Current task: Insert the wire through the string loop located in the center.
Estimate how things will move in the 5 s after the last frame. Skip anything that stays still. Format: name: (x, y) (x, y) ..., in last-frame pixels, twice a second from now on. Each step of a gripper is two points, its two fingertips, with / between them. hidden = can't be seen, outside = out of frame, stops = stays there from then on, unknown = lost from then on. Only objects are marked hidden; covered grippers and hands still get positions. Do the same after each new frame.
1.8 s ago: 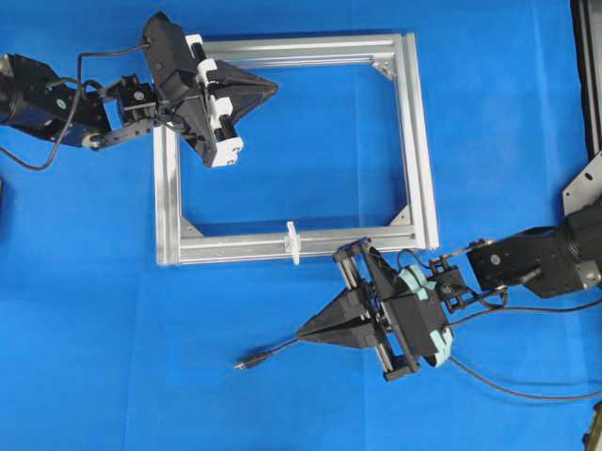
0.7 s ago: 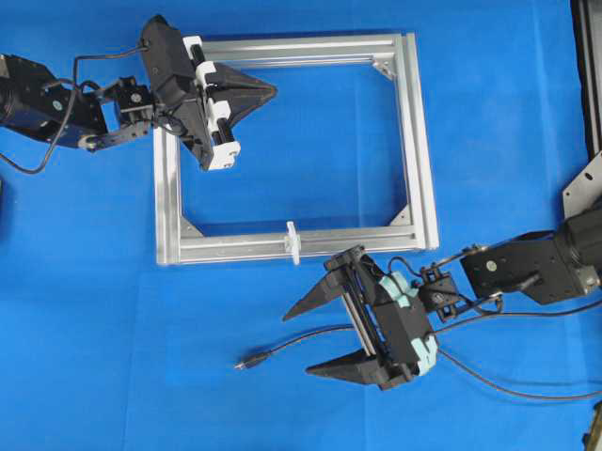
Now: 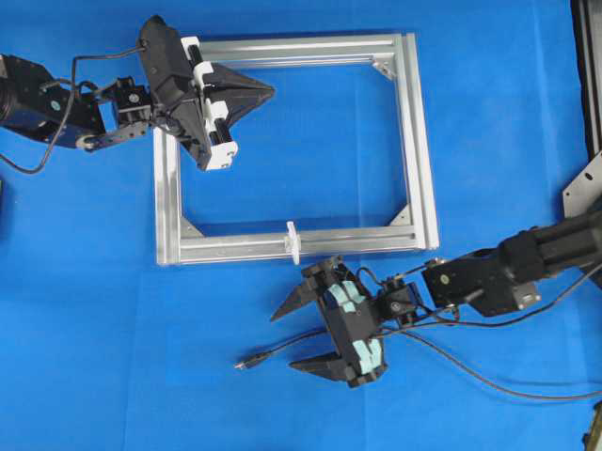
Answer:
black wire with USB plug: (431, 350) (428, 347) (426, 344) (427, 342) (428, 338) (428, 338) (428, 338) (428, 338) (428, 338) (448, 326) (474, 305)
robot's right gripper: (290, 375)/(271, 319) (285, 360)/(274, 327) (280, 344)/(279, 343) (279, 342)/(278, 341) (284, 338)/(283, 337) (284, 338)/(283, 336) (284, 338)/(283, 336) (284, 338)/(283, 336) (284, 338)/(283, 336) (306, 331)/(305, 329) (367, 307)/(366, 306)

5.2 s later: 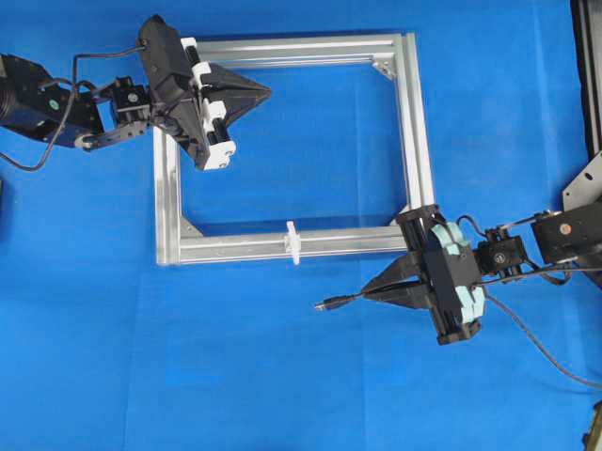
black wire with USB plug: (482, 297) (474, 277) (467, 258) (466, 254) (466, 254) (466, 254) (461, 256) (448, 262) (437, 267) stops
robot's left gripper: (265, 96)/(266, 100) (265, 97)/(266, 100) (265, 97)/(266, 100) (265, 97)/(266, 100) (264, 97)/(266, 101) (265, 97)/(266, 100) (265, 97)/(266, 100) (265, 97)/(266, 101) (262, 98)/(263, 101) (262, 99)/(264, 103) (274, 176)/(274, 180)
robot's right gripper: (367, 298)/(367, 297) (358, 248)/(357, 247) (357, 239)/(357, 237) (356, 239)/(356, 237) (356, 238)/(355, 237) (356, 238)/(355, 237) (354, 239)/(354, 237) (320, 241)/(320, 240) (301, 242)/(301, 241) stops

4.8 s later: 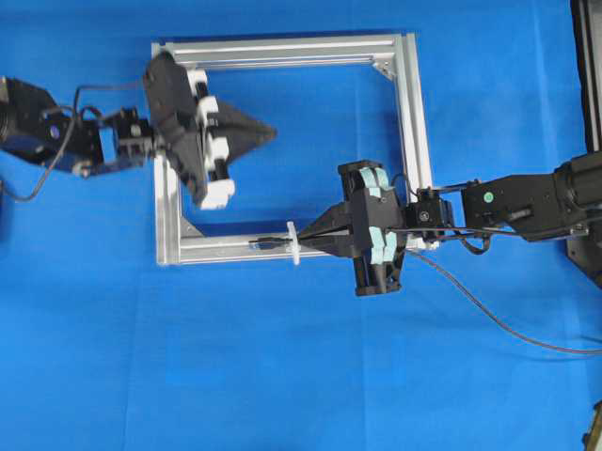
black wire with USB plug: (435, 268) (435, 268) (435, 268) (435, 268) (435, 268) (435, 268) (435, 268) (435, 268) (435, 268) (434, 268) (424, 272)
robot's left gripper: (270, 138)/(271, 142) (273, 222)/(273, 226) (271, 246)/(270, 250) (269, 224)/(267, 269) (268, 217)/(266, 279) (268, 221)/(266, 280) (268, 241)/(267, 259) (268, 242)/(267, 251) (268, 242)/(267, 251) (268, 242)/(268, 251) (258, 240)/(258, 249)
robot's right gripper: (300, 242)/(299, 241) (299, 242)/(299, 241) (299, 242)/(299, 240) (299, 242)/(299, 240) (299, 242)/(299, 241) (299, 242)/(299, 240) (299, 242)/(299, 240) (299, 242)/(299, 240) (301, 263)/(298, 219) (301, 274)/(297, 209) (301, 274)/(297, 209)

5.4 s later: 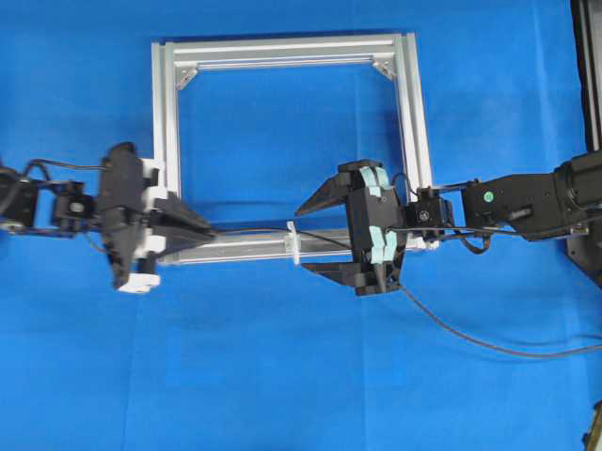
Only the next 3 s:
black wire with USB plug: (395, 284) (357, 294) stops
robot's left gripper: (207, 232)/(207, 241) (145, 236)/(144, 245) (138, 237)/(136, 246) (139, 209)/(134, 266) (143, 209)/(138, 266) (150, 199)/(146, 258) (147, 194)/(143, 253)
robot's right gripper: (302, 274)/(298, 209) (302, 274)/(298, 209) (302, 274)/(298, 209) (302, 274)/(298, 209) (303, 274)/(299, 208) (311, 267)/(307, 197) (315, 266)/(310, 195)

